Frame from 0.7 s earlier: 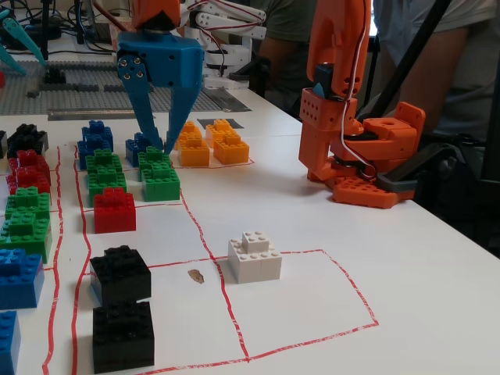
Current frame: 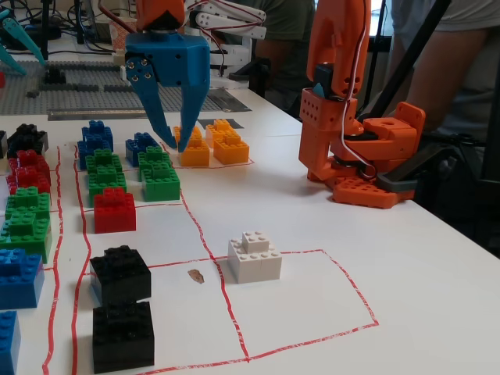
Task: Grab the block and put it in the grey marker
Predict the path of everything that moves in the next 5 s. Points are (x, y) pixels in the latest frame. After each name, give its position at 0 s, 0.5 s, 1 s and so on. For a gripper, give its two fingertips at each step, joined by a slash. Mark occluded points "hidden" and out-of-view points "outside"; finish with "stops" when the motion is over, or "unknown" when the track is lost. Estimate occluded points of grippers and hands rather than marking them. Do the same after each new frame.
red block: (114, 210) (114, 210) (114, 210) (114, 210) (118, 209) (121, 208) (128, 200) (147, 163) (166, 125) (183, 107) (200, 100)
gripper: (182, 157)/(182, 157) (183, 165)/(183, 162) (175, 168)/(178, 152) (173, 196)/(175, 175) (168, 217)/(168, 193) (158, 223)/(158, 202) (152, 232)/(150, 219) (179, 220)/(172, 208) (187, 153)/(181, 144) (201, 102)/(200, 97) (214, 106)/(214, 101)

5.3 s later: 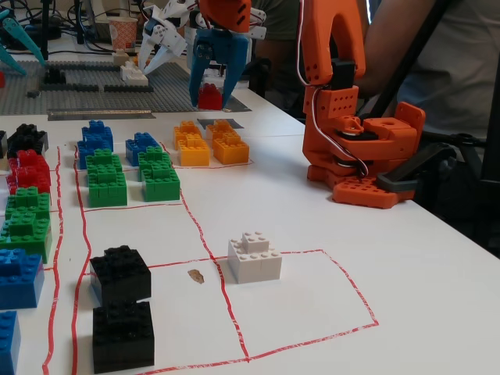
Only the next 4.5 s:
red block: (209, 97) (216, 104) (222, 111) (227, 116) stops
gripper: (219, 110)/(220, 105) (229, 115)/(229, 110) (233, 120)/(233, 116) (239, 122)/(239, 118) (239, 109)/(239, 106) (237, 88)/(235, 84) (214, 96)/(214, 95) (199, 124)/(200, 124) (191, 141)/(191, 141) (188, 152)/(188, 152)

